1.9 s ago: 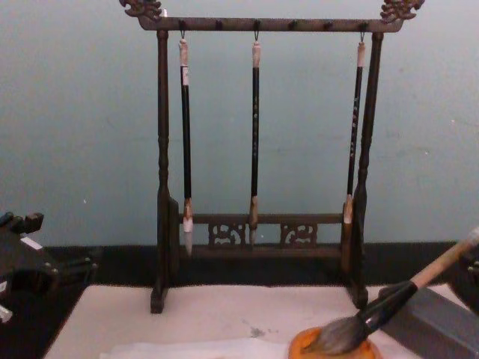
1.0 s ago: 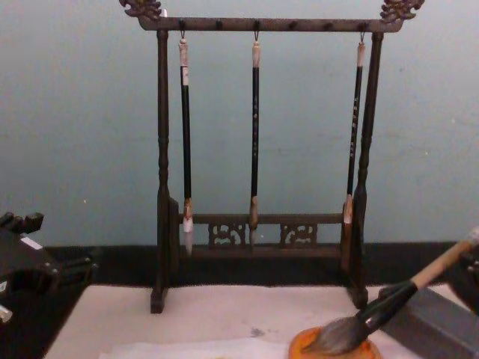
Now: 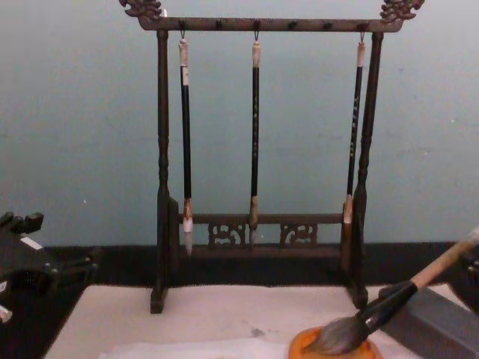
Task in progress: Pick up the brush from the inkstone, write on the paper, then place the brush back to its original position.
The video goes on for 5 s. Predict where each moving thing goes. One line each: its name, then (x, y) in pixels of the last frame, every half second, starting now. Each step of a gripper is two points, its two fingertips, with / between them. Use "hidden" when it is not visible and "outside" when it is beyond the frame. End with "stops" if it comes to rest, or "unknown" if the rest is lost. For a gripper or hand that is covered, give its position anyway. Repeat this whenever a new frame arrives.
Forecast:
large calligraphy brush with wooden handle: (389, 303) (389, 303) (389, 303) (389, 303) (389, 303) (389, 303) (389, 303) (389, 303) (389, 303) (389, 301) (389, 286)
right gripper: (466, 255)/(478, 223) (466, 255)/(478, 223) (464, 248)/(478, 223) (460, 217)/(478, 221) (451, 220)/(478, 239) (433, 227)/(478, 246) (428, 227)/(473, 245) (424, 227)/(466, 244) (430, 237)/(464, 244) (437, 242)/(458, 246) (435, 225)/(454, 230)

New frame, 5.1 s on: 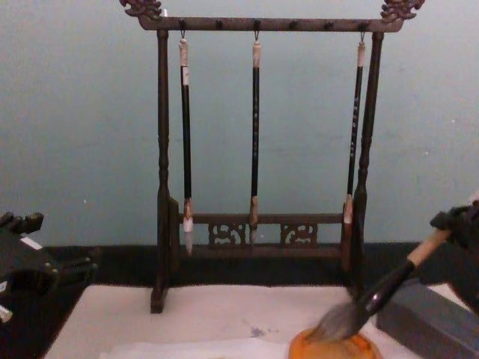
large calligraphy brush with wooden handle: (389, 283) (395, 249) (412, 234) (438, 231) (419, 247) (383, 257) (370, 275) (408, 307) (430, 326) (454, 331) (475, 320)
right gripper: (435, 221)/(454, 226) (429, 174)/(431, 176) (437, 153)/(430, 154) (454, 150)/(444, 151) (434, 164)/(421, 171) (396, 173)/(383, 183) (382, 185)/(367, 195) (418, 213)/(405, 226) (439, 233)/(427, 246) (462, 239)/(450, 251) (476, 236)/(474, 247)

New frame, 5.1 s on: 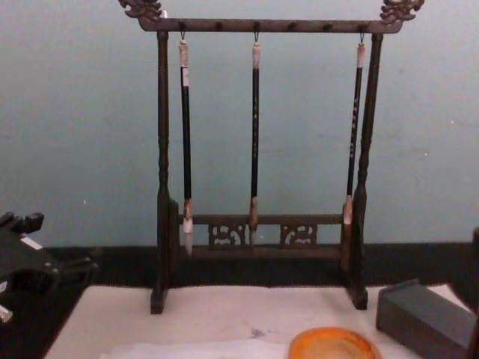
large calligraphy brush with wooden handle: (478, 318) (478, 273) (459, 233) (411, 198) (398, 217) (396, 243) (394, 269) (395, 284) (395, 293) (394, 296) (394, 299)
right gripper: (478, 236)/(478, 246) (478, 191)/(478, 200) (470, 150)/(467, 156) (447, 115)/(439, 115) (444, 142)/(441, 143) (444, 175)/(449, 177) (444, 204)/(457, 208) (443, 219)/(460, 223) (442, 229)/(460, 233) (439, 230)/(461, 235) (435, 223)/(469, 236)

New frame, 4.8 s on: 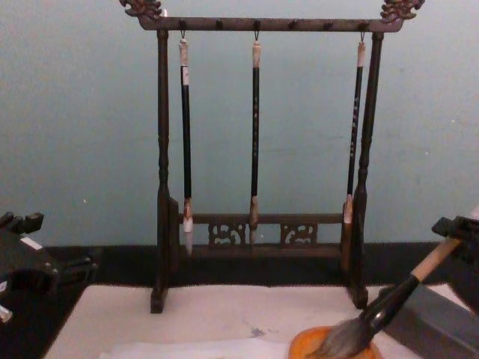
right gripper: (437, 227)/(464, 234) (432, 217)/(478, 240) (432, 215)/(478, 240) (446, 224)/(478, 243) (469, 237)/(478, 243) (461, 240)/(478, 227) (428, 259)/(478, 233) (423, 272)/(478, 244) (419, 281)/(478, 251) stops

